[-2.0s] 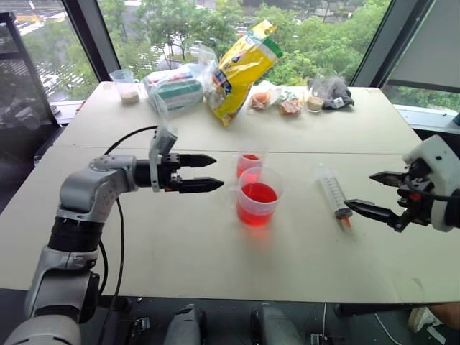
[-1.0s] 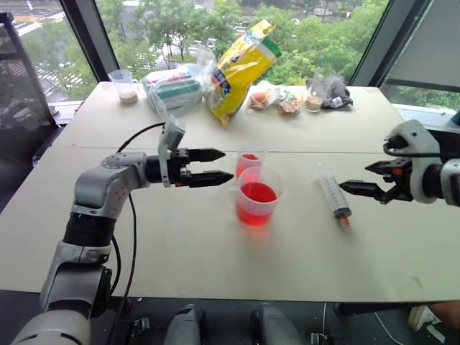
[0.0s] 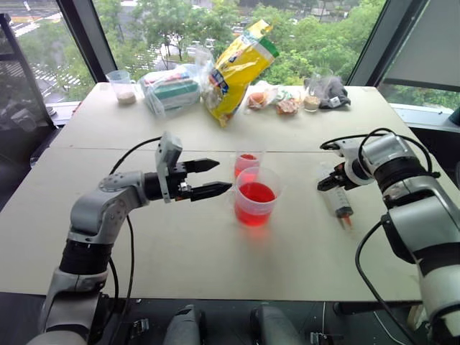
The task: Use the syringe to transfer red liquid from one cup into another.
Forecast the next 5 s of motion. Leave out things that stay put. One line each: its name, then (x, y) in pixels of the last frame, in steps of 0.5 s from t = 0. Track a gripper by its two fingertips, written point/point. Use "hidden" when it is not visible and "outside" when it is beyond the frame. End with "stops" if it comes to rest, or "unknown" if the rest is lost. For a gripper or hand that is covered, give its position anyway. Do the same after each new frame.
clear plastic syringe with orange tip: (334, 195) (317, 129) (293, 98) (270, 146) (257, 175) (259, 175) (264, 172) (264, 168) (263, 167) (262, 166) (261, 161)
left gripper: (233, 185)/(220, 163) (234, 174)/(222, 153) (237, 162)/(228, 140) (242, 157)/(234, 135) (250, 148)/(241, 125) (267, 145)/(257, 123) (272, 140)/(269, 135) (272, 132)/(267, 128) (269, 128)/(264, 124) (267, 127)/(263, 119) (251, 129)/(243, 114)
right gripper: (317, 188)/(328, 180) (300, 118)/(318, 111) (277, 88)/(300, 81) (256, 141)/(277, 131) (242, 172)/(262, 160) (245, 170)/(265, 159) (250, 168)/(270, 158) (249, 165)/(270, 155) (249, 168)/(269, 160) (247, 172)/(267, 162) (245, 162)/(266, 152)

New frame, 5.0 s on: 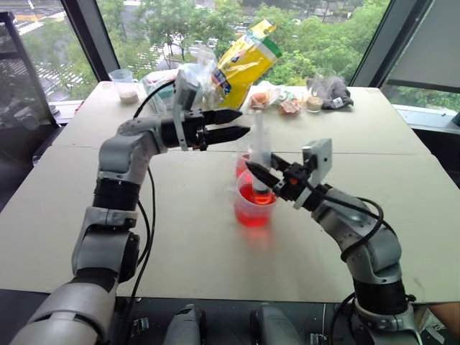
clear plastic syringe with orange tip: (261, 161) (268, 133) (264, 116) (261, 102) (258, 109) (259, 114) (257, 116) (261, 119) (257, 123) (256, 120) (256, 117)
left gripper: (251, 129)/(243, 114) (239, 147)/(232, 133) (229, 126)/(219, 113) (230, 93)/(218, 80) (262, 88)/(250, 76) (275, 87)/(261, 75) (269, 78)/(264, 75) (272, 82)/(268, 79) (269, 91)/(264, 88) (256, 98)/(248, 91) (241, 105)/(229, 94)
right gripper: (245, 162)/(266, 152) (250, 136)/(274, 124) (249, 117)/(270, 108) (248, 101)/(267, 96) (246, 108)/(264, 103) (245, 113)/(264, 107) (244, 115)/(263, 110) (248, 116)/(267, 111) (245, 116)/(264, 111) (244, 113)/(263, 109) (243, 109)/(262, 105)

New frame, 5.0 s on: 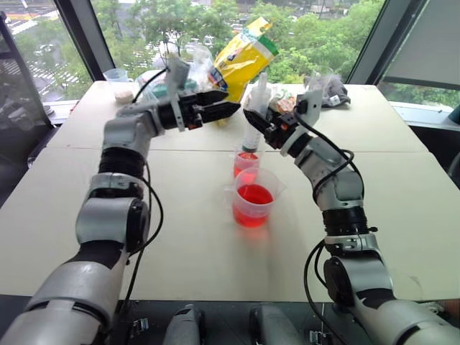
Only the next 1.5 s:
clear plastic syringe with orange tip: (256, 117) (258, 113) (320, 106) (319, 197)
left gripper: (241, 105)/(229, 94) (219, 162)/(210, 145) (226, 165)/(218, 147) (231, 167)/(223, 149)
right gripper: (243, 109)/(262, 105) (245, 105)/(265, 98) (310, 93)/(322, 88) (304, 185)/(314, 178)

